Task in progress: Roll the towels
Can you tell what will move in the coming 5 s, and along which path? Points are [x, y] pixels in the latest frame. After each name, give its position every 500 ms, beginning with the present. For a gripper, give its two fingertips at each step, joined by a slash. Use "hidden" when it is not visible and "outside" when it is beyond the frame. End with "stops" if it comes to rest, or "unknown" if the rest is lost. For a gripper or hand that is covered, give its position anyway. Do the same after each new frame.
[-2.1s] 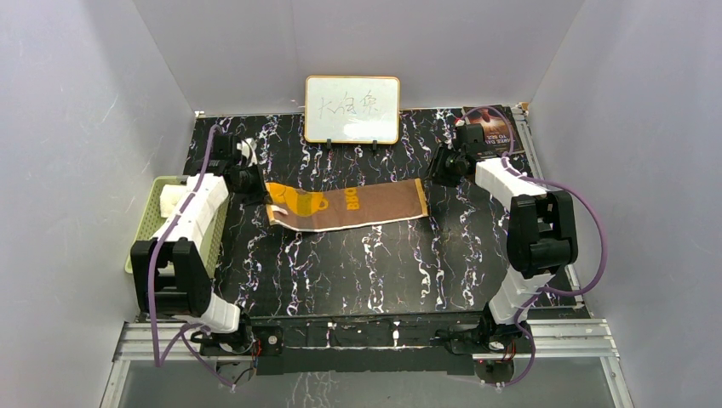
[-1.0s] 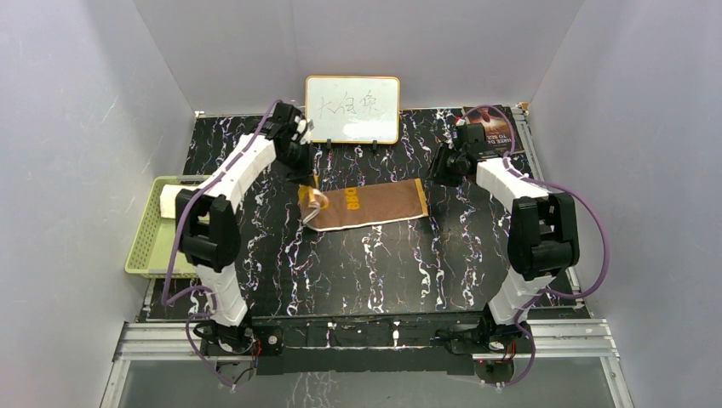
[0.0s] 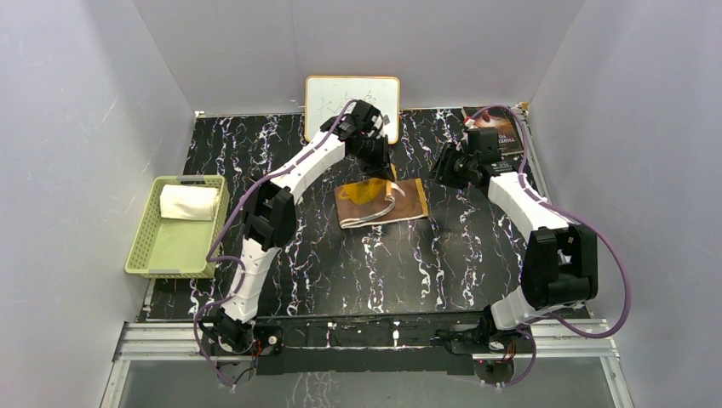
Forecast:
brown and yellow towel: [381, 203] [386, 201] [390, 198] [395, 197] [400, 196] [403, 197] [405, 197] [407, 197] [408, 197] [410, 199] [403, 201]
robot's left gripper: [392, 179]/[393, 179] [401, 172]/[403, 171] [407, 170]/[408, 170] [417, 171]/[418, 170] [413, 185]/[426, 179] [382, 184]/[399, 179] [360, 191]/[376, 187] [340, 189]/[357, 184] [325, 188]/[341, 183] [306, 196]/[323, 190] [284, 184]/[300, 176]
robot's right gripper: [428, 177]/[436, 180] [428, 178]/[437, 181] [430, 178]/[438, 181] [432, 183]/[441, 186] [451, 176]/[462, 181] [443, 193]/[459, 201] [452, 198]/[466, 203] [443, 194]/[457, 197] [449, 195]/[458, 197] [452, 197]/[453, 197] [417, 169]/[418, 169]

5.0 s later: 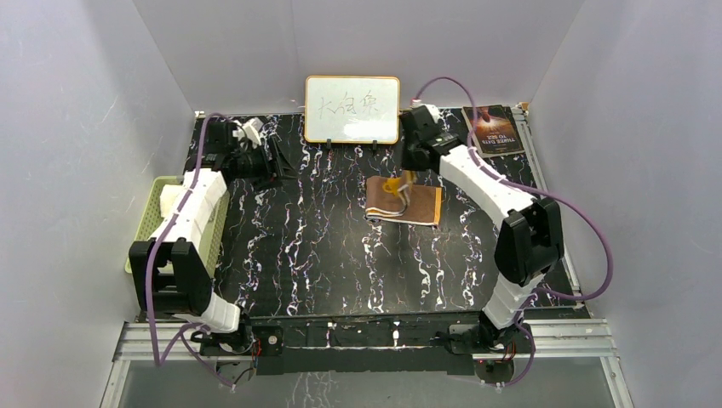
brown and yellow towel: [403, 201] [376, 200] [374, 200] [383, 201] [392, 203] [396, 205] [400, 207] [397, 206] [385, 203] [378, 204] [378, 205]
robot's left gripper: [282, 183]/[298, 175] [265, 181]/[279, 170] [264, 183]/[277, 172] [270, 187]/[284, 176] [289, 188]/[304, 179] [310, 186]/[327, 181] [375, 182]/[377, 182] [370, 206]/[371, 206] [377, 233]/[378, 233] [341, 203]/[348, 201] [308, 199]/[320, 195]
robot's right gripper: [408, 166]/[410, 166] [318, 155]/[319, 155] [318, 170]/[319, 170] [388, 174]/[390, 174] [421, 194]/[422, 194] [433, 197]/[440, 199] [420, 187]/[421, 187] [423, 204]/[424, 205] [386, 182]/[387, 182] [375, 178]/[392, 174] [380, 251]/[386, 230]

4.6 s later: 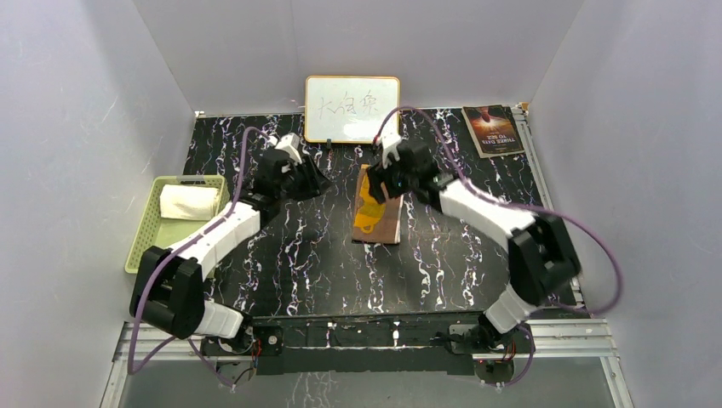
brown and yellow towel: [378, 204] [378, 205] [378, 205] [374, 218] [369, 230] stops
robot's left gripper: [322, 187]/[333, 184] [308, 202]/[319, 198] [303, 209]/[314, 205] [303, 208]/[314, 206] [314, 211]/[322, 210] [322, 216]/[329, 215] [331, 222]/[338, 221] [336, 223]/[343, 223] [362, 249]/[363, 249] [361, 255]/[362, 255] [354, 249]/[355, 249]
robot's right gripper: [371, 192]/[388, 181] [378, 249]/[383, 229] [369, 245]/[371, 232] [365, 244]/[365, 242] [352, 251]/[352, 251] [357, 257]/[358, 257] stops

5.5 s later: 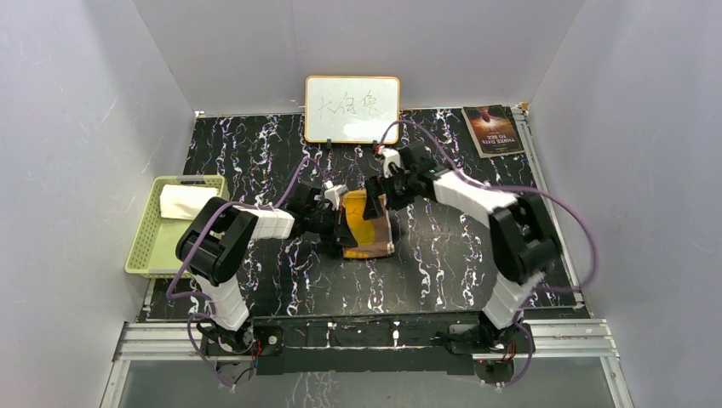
robot's left gripper: [355, 244]/[356, 244] [355, 244]/[356, 244] [355, 244]/[356, 244] [355, 244]/[356, 244] [355, 244]/[356, 244] [325, 218]/[326, 217] [324, 220]/[325, 220] [339, 231]/[339, 231] [344, 241]/[345, 241] stops
robot's right gripper: [363, 218]/[384, 208] [361, 248]/[377, 217] [377, 267]/[377, 239] [373, 264]/[371, 246] [362, 252]/[362, 244] [360, 261]/[360, 259] [344, 255]/[344, 255] [347, 251]/[348, 252] [349, 249]/[350, 249] [353, 226]/[362, 223] [365, 183]/[390, 171]

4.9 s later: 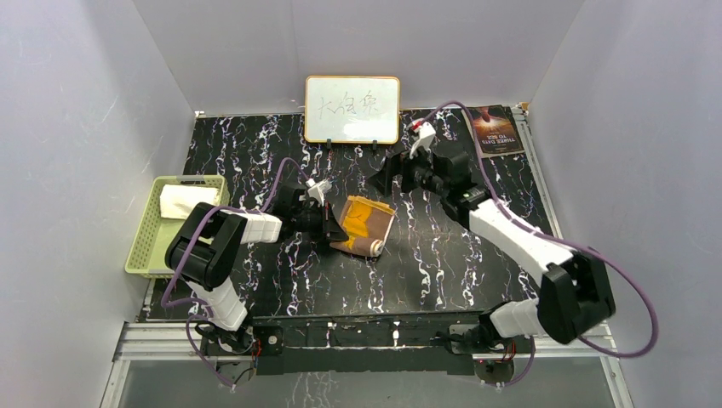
brown and yellow towel: [363, 227] [363, 227] [362, 227] [361, 227] [358, 228] [350, 238] [351, 243] stops
robot's left gripper: [347, 239]/[348, 238] [348, 238]/[349, 238] [349, 237]/[349, 237] [349, 237]/[350, 237] [341, 238]/[342, 238] [307, 206]/[316, 204] [315, 221]/[321, 219] [340, 238]/[342, 237] [340, 251]/[343, 250] stops
robot's right gripper: [367, 181]/[391, 170] [353, 245]/[372, 215] [360, 261]/[371, 231] [360, 255]/[365, 242] [358, 250]/[360, 246] [351, 253]/[352, 251] [352, 261]/[353, 261] [353, 260]/[355, 261] [349, 252]/[359, 253] [358, 251]/[367, 227] [357, 277]/[357, 254]

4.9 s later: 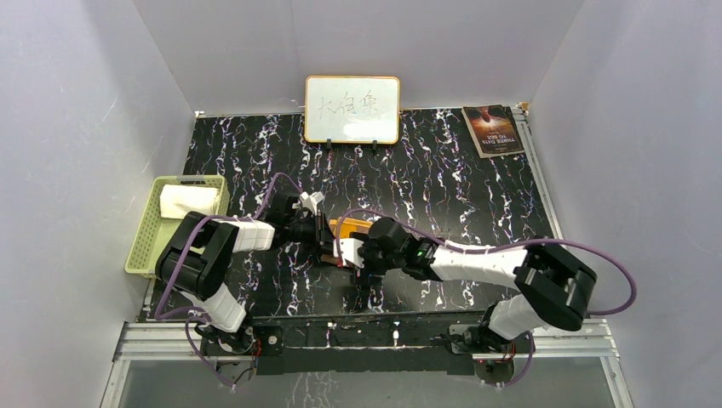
brown and yellow towel: [350, 245] [350, 245] [347, 249] [346, 246] [347, 243] [348, 241] [346, 240] [345, 241] [344, 242] [351, 234] [355, 230]
robot's left gripper: [341, 251]/[343, 250] [342, 251]/[344, 250] [316, 227]/[324, 223] [311, 221]/[317, 219] [325, 225]/[330, 223] [340, 239]/[344, 237] [340, 237]/[344, 235] [340, 237]/[344, 235] [331, 224]/[338, 221] [314, 217]/[323, 213] [336, 226]/[344, 222]
robot's right gripper: [356, 276]/[356, 251] [358, 268]/[358, 255] [352, 269]/[353, 264] [352, 256]/[353, 254] [353, 249]/[354, 250] [355, 242]/[359, 244] [346, 252]/[351, 234] [352, 255]/[356, 238] [352, 249]/[354, 242] [354, 239]/[357, 236] [358, 238]/[360, 239]

